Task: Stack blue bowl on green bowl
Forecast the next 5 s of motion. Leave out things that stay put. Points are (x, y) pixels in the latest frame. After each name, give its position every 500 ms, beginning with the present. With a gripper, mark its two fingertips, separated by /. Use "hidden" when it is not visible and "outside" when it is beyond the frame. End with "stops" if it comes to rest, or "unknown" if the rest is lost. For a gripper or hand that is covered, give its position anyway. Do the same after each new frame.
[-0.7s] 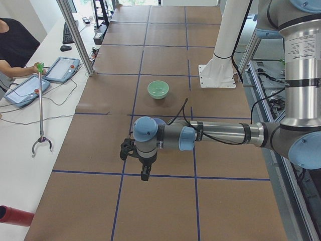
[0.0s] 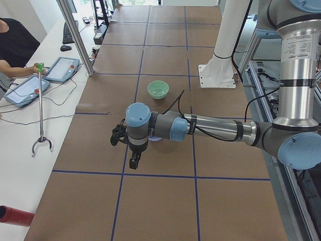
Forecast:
blue bowl: (154, 130) (154, 130) (154, 130) (155, 129) (156, 129) (157, 127) (158, 113) (159, 93) (158, 79) (157, 77) (157, 80)
robot gripper: (133, 169)/(134, 166) (139, 158)/(140, 155) (145, 147)/(146, 143) (150, 142)/(151, 138) (152, 142)/(153, 139) (155, 142)/(156, 139) (157, 129)/(158, 126) (158, 106)/(158, 104) (158, 89)/(158, 87) (158, 86)/(158, 84) (158, 89)/(158, 86)

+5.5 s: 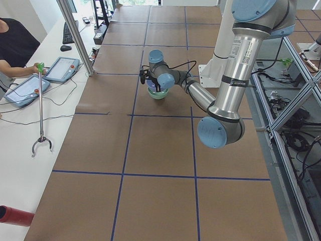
robot gripper: (159, 92)/(159, 89) (158, 94)/(158, 91) (146, 99)/(147, 96) (134, 104)/(135, 102) (126, 120)/(128, 118) (125, 151)/(126, 148) (123, 181)/(125, 178) (128, 185)/(130, 182) (134, 187)/(135, 184) (139, 189)/(140, 186) (139, 189)/(140, 186)

